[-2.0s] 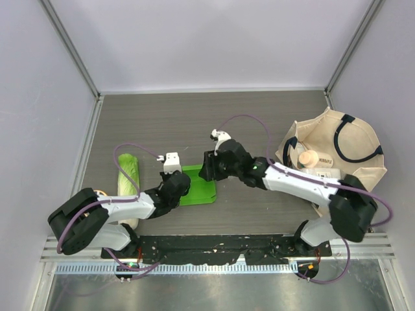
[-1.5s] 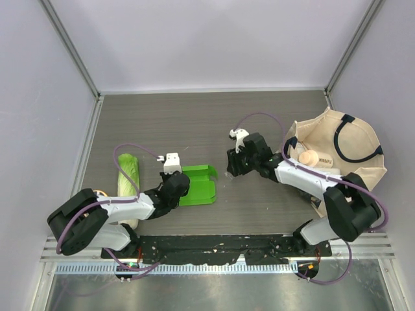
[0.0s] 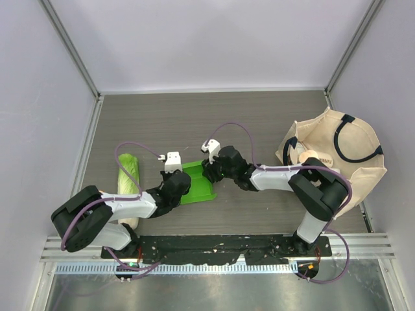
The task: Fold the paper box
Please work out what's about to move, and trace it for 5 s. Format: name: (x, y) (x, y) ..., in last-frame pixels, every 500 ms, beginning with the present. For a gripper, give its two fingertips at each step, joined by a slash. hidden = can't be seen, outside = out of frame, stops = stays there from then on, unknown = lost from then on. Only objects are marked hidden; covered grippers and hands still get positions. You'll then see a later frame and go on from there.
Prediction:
robot's right gripper: (203, 174)/(208, 169) (204, 172)/(208, 168) (204, 167)/(209, 166) (205, 174)/(214, 168) (210, 175)/(215, 170) (206, 170)/(209, 167) (203, 168)/(208, 165) (206, 164)/(206, 164) (210, 164)/(211, 164) (208, 171)/(215, 168) (209, 170)/(216, 165)

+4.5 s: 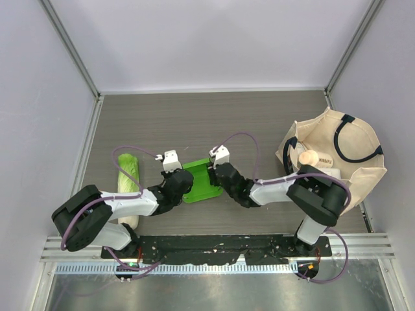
robot's right gripper: (208, 171)/(215, 168) (209, 169)/(216, 165) (208, 160)/(209, 160) (208, 166)/(215, 163) (212, 173)/(217, 169) (210, 164)/(211, 164) (212, 166)/(213, 166) (213, 171)/(225, 166) (214, 171)/(221, 166) (208, 165)/(215, 161) (205, 167)/(212, 162)

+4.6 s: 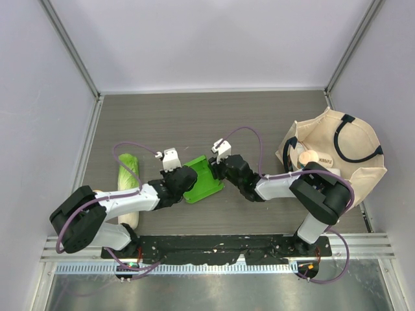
green paper box: (200, 179) (199, 182) (200, 181) (200, 182) (205, 184) (205, 185) (206, 186) (208, 186) (208, 186) (208, 184) (202, 180)
robot's left gripper: (179, 176)/(180, 176) (179, 176)/(180, 176) (178, 179)/(186, 177) (164, 164)/(174, 161) (190, 171)/(193, 170) (195, 169)/(197, 169) (187, 167)/(195, 165) (180, 168)/(193, 165) (177, 182)/(189, 182) (182, 197)/(186, 197) (176, 181)/(180, 180)
robot's right gripper: (208, 165)/(215, 161) (206, 167)/(211, 163) (204, 161)/(204, 161) (201, 164)/(202, 164) (201, 165)/(201, 165) (202, 163)/(203, 163) (203, 171)/(213, 165) (219, 178)/(231, 174) (213, 172)/(222, 166) (203, 168)/(209, 162) (204, 162)/(205, 161)

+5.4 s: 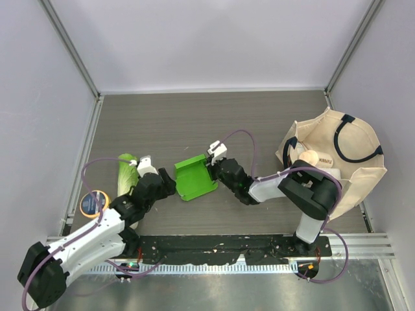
robot's left gripper: (163, 185)/(175, 182) (167, 178)/(176, 177) (171, 170)/(176, 169) (174, 166)/(174, 166) (172, 168)/(173, 168) (172, 169)/(173, 169) stops
robot's right gripper: (205, 163)/(205, 162) (205, 164)/(206, 164) (205, 165)/(206, 165) (204, 163)/(208, 161) (202, 163)/(207, 160) (200, 163)/(204, 161) (201, 158)/(201, 158) (203, 168)/(210, 164) (204, 172)/(211, 168) (200, 165)/(204, 163) (201, 162)/(202, 162)

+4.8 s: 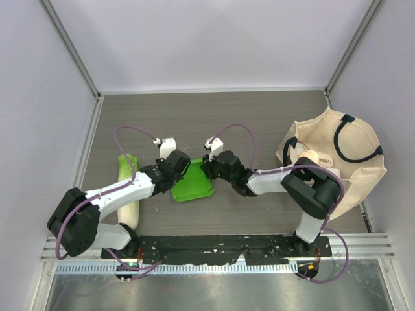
green paper box: (191, 180) (191, 178) (195, 178) (197, 178) (200, 179) (203, 180) (203, 180) (201, 171) (199, 173) (187, 170) (181, 176)
robot's left gripper: (172, 172)/(173, 172) (173, 172)/(174, 172) (178, 175)/(178, 175) (180, 176)/(180, 176) (181, 173)/(181, 173) (184, 177)/(184, 176) (177, 180)/(191, 178) (206, 184)/(223, 201) (210, 181)/(218, 190) (209, 183)/(209, 183) (182, 159)/(182, 159)
robot's right gripper: (201, 166)/(204, 165) (202, 160)/(203, 160) (204, 160)/(205, 160) (202, 161)/(208, 159) (217, 173)/(234, 168) (216, 181)/(229, 184) (213, 182)/(214, 183) (215, 176)/(216, 176) (215, 180)/(215, 180) (213, 172)/(222, 178) (212, 175)/(227, 169)

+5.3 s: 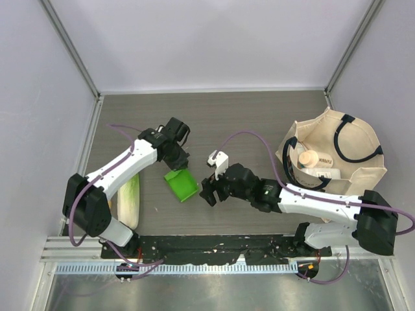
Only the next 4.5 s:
green paper box: (181, 184) (185, 188) (191, 181) (203, 180) (204, 185) (204, 184) (205, 183) (207, 181) stops
robot's left gripper: (185, 166)/(185, 166) (187, 171)/(187, 171) (169, 178)/(186, 166) (178, 183)/(186, 182) (184, 179)/(190, 178) (185, 181)/(190, 181) (191, 183)/(191, 183) stops
robot's right gripper: (201, 193)/(214, 180) (196, 178)/(202, 174) (206, 172)/(207, 172) (216, 171)/(216, 171) (215, 175)/(215, 175) (216, 174)/(216, 174) (216, 173)/(216, 173) (226, 179)/(243, 177) (226, 191)/(239, 193) (216, 185)/(222, 185)

